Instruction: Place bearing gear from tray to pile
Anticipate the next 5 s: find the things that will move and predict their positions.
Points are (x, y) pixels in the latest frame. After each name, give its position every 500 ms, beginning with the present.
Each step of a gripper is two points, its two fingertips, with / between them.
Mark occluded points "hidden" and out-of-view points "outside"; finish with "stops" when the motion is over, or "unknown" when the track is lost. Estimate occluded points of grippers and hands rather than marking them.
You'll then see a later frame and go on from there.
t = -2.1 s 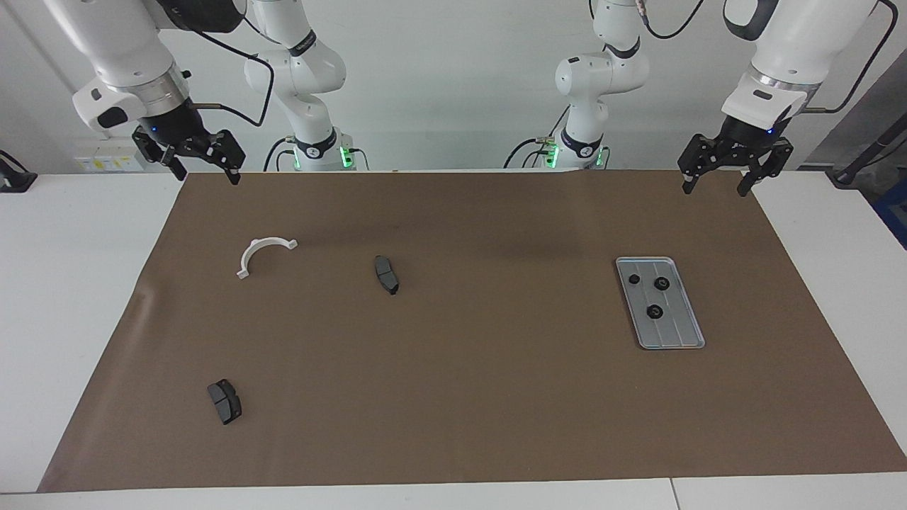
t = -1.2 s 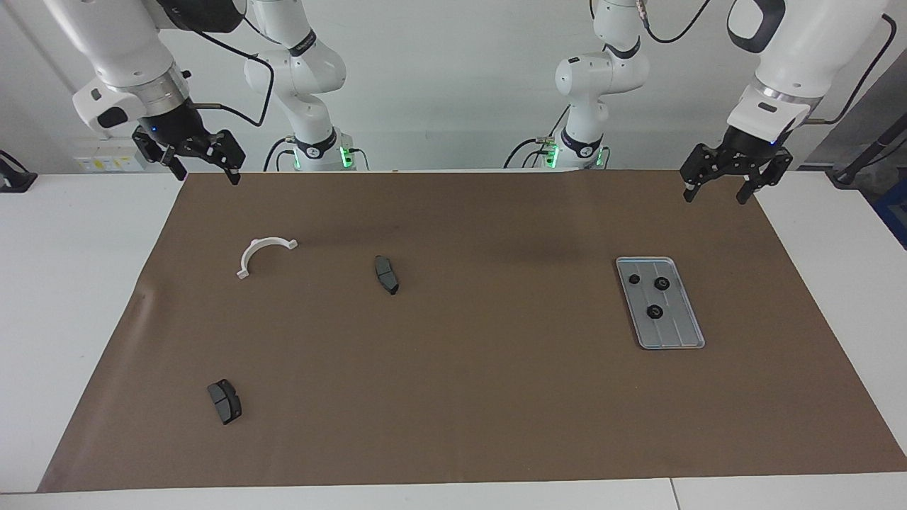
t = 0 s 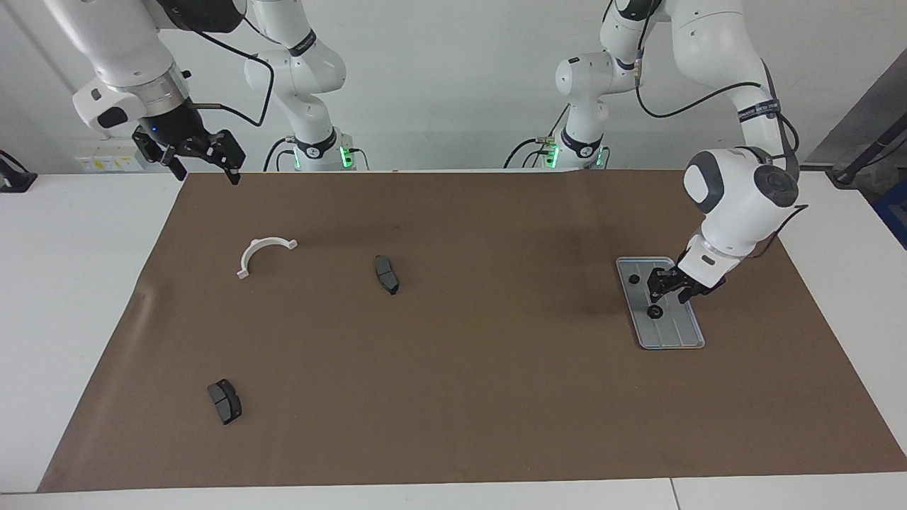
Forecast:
black bearing gear: (655, 312) (655, 312) (655, 312) (655, 312) (655, 312) (649, 311) (636, 310) (575, 302) (493, 290) (483, 300) (483, 300)
robot's left gripper: (657, 301)/(684, 301) (649, 312)/(671, 312) (652, 315)/(674, 315) (648, 316)/(670, 316) (651, 317)/(668, 316) (654, 317)/(668, 317) (634, 317)/(648, 314) (535, 302)/(548, 297) (481, 282)/(495, 276) (507, 294)/(526, 285) (639, 304)/(660, 299)
robot's right gripper: (183, 176)/(233, 180) (183, 176)/(233, 180) (183, 176)/(233, 180) (183, 176)/(233, 180) (183, 176)/(233, 180) (183, 176)/(233, 180) (183, 176)/(233, 180) (183, 176)/(233, 180) (183, 176)/(233, 180) (183, 176)/(233, 180) (217, 191)/(269, 191)

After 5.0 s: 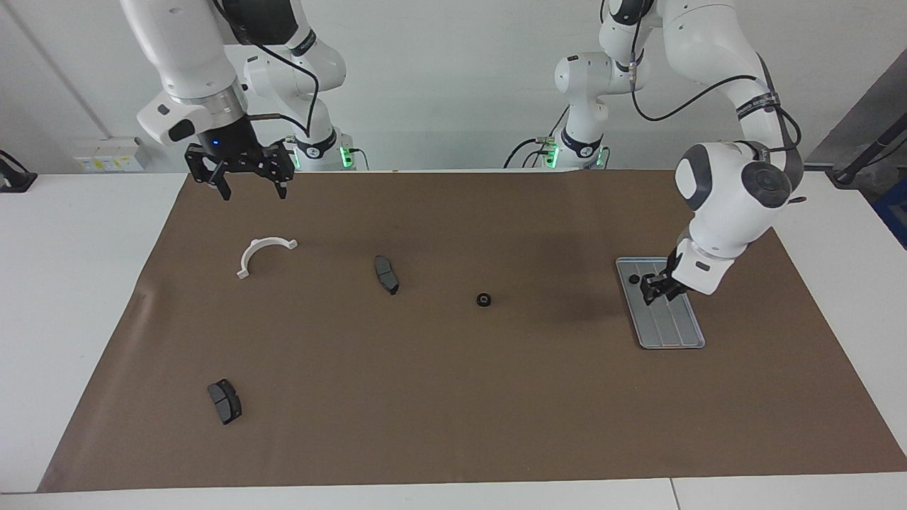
black bearing gear: (483, 300) (483, 300) (483, 300) (483, 300) (483, 300) (483, 300) (483, 300) (483, 300) (482, 299) (446, 303) (384, 309)
black bearing gear: (662, 283) (662, 283) (662, 283) (662, 283) (662, 283) (662, 283) (662, 284) (664, 286) (642, 293) (612, 295) (572, 289)
robot's left gripper: (646, 303)/(667, 299) (664, 287)/(684, 285) (665, 281)/(685, 277) (661, 283)/(680, 278) (658, 285)/(677, 280) (654, 285)/(672, 280) (656, 284)/(668, 281) (661, 287)/(673, 283) (642, 296)/(655, 291) (608, 297)/(620, 292) (542, 287)/(555, 282)
robot's right gripper: (222, 194)/(274, 193) (335, 249)/(382, 248) (420, 282)/(462, 281) (456, 303)/(496, 302) (470, 304)/(499, 302) (469, 306)/(497, 304) (473, 302)/(499, 300) (472, 304)/(495, 302) (477, 304)/(490, 303) (453, 306)/(468, 306) (345, 315)/(362, 315)

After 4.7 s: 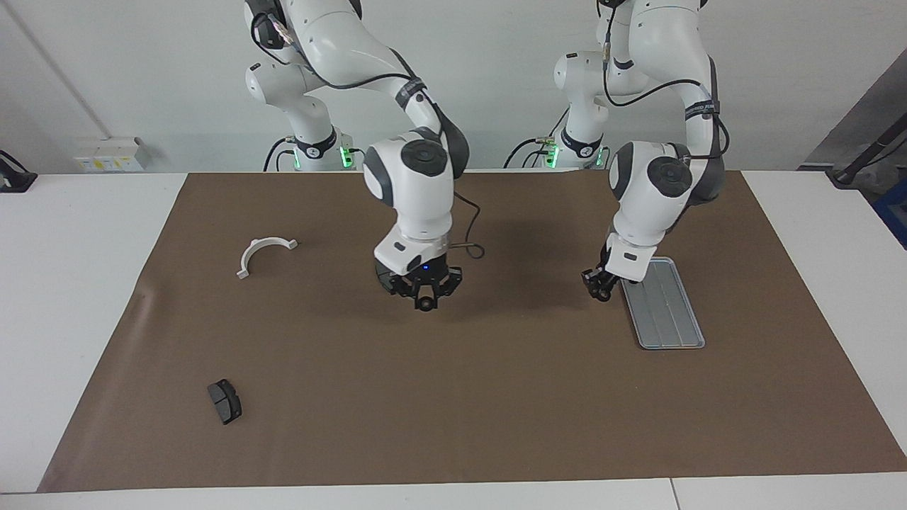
black bearing gear: (425, 305) (361, 312) (309, 334) (283, 346) stops
black bearing gear: (601, 295) (555, 286) (500, 272) (467, 273) (463, 285) stops
robot's left gripper: (594, 296)/(606, 291) (512, 278)/(525, 274) (467, 266)/(481, 263) (454, 264)/(478, 260) (468, 272)/(500, 263) (578, 291)/(611, 285) (644, 288)/(676, 286) (639, 284)/(665, 283) (637, 283)/(658, 282) stops
robot's right gripper: (415, 307)/(431, 307) (313, 322)/(330, 322) (260, 343)/(276, 342) (275, 350)/(290, 348) (270, 349)/(295, 347) (298, 324)/(342, 321) (388, 296)/(430, 292) (443, 292)/(480, 290) (453, 290)/(481, 288) (452, 288)/(475, 287) (457, 289)/(470, 288)

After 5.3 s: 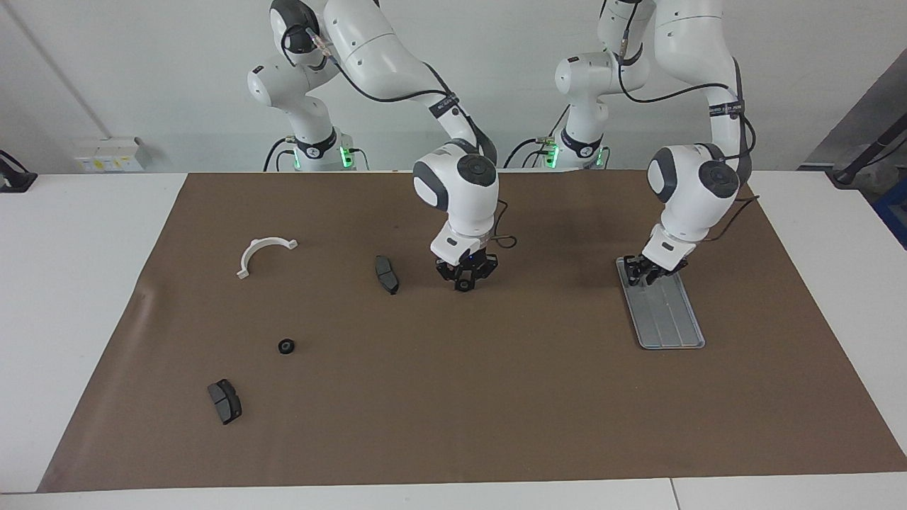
black bearing gear: (463, 285) (375, 275) (305, 286) (283, 289) stops
small black bearing gear: (633, 279) (633, 279) (633, 279) (633, 279) (633, 280) (633, 283) (628, 286) (502, 264) (458, 261) (455, 280) (456, 279)
robot's left gripper: (634, 285)/(650, 284) (632, 286)/(647, 285) (633, 286)/(645, 285) (632, 285)/(644, 284) (634, 285)/(643, 284) (639, 288)/(648, 288) (596, 291)/(606, 288) (497, 266)/(506, 263) (453, 254)/(462, 251) (447, 260)/(463, 254) (485, 279)/(500, 270)
robot's right gripper: (453, 287)/(467, 287) (366, 277)/(382, 277) (291, 292)/(307, 291) (272, 290)/(287, 288) (265, 290)/(290, 287) (255, 290)/(295, 286) (240, 292)/(283, 288) (244, 272)/(290, 269) (296, 269)/(340, 268) (296, 273)/(340, 272) (338, 278)/(381, 278)

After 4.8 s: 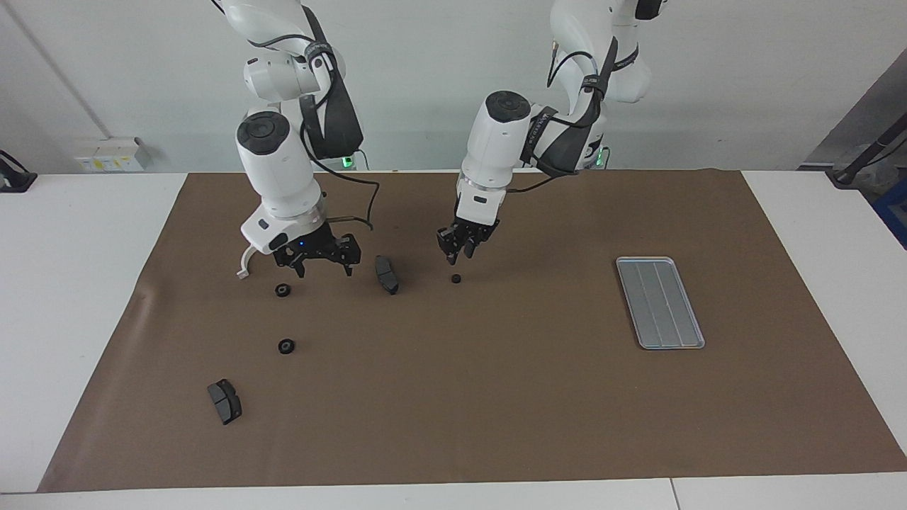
small black bearing gear: (456, 279) (456, 279) (456, 279) (456, 279) (456, 279) (458, 277) (424, 274) (365, 283) (322, 296) stops
robot's left gripper: (451, 263)/(467, 257) (549, 293)/(566, 283) (655, 276)/(677, 270) (671, 229)/(707, 221) (665, 212)/(714, 210) (669, 216)/(719, 217) (676, 216)/(727, 218) stops
robot's right gripper: (301, 275)/(345, 273) (377, 284)/(418, 284) (439, 279)/(470, 278) (448, 282)/(471, 281) (450, 281)/(469, 280) (454, 282)/(463, 281) (421, 276)/(431, 276) (332, 289)/(342, 289) (316, 298)/(326, 297) (306, 298)/(324, 298) (284, 299)/(325, 298)

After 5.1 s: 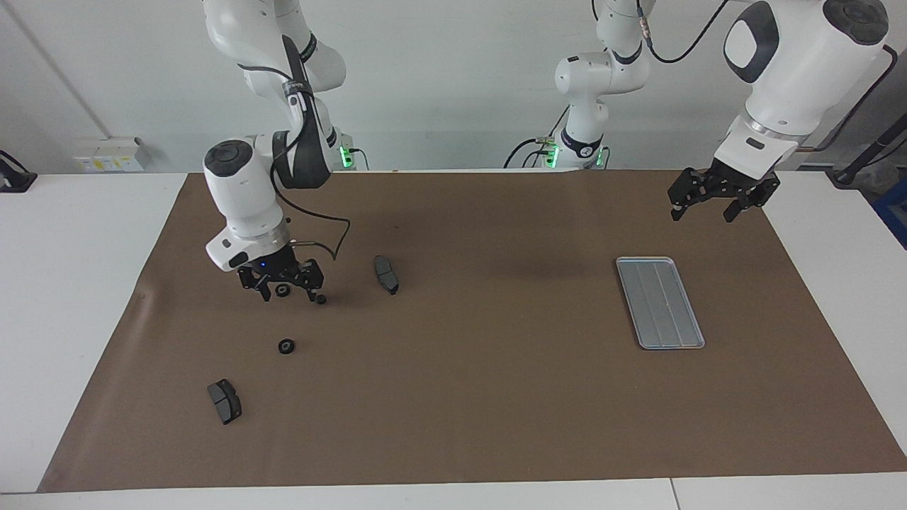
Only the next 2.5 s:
robot's right gripper: (273, 299)/(315, 299) (223, 268)/(268, 272) (175, 214)/(223, 220) (163, 182)/(215, 187) (163, 179)/(216, 183) (170, 180)/(223, 183)

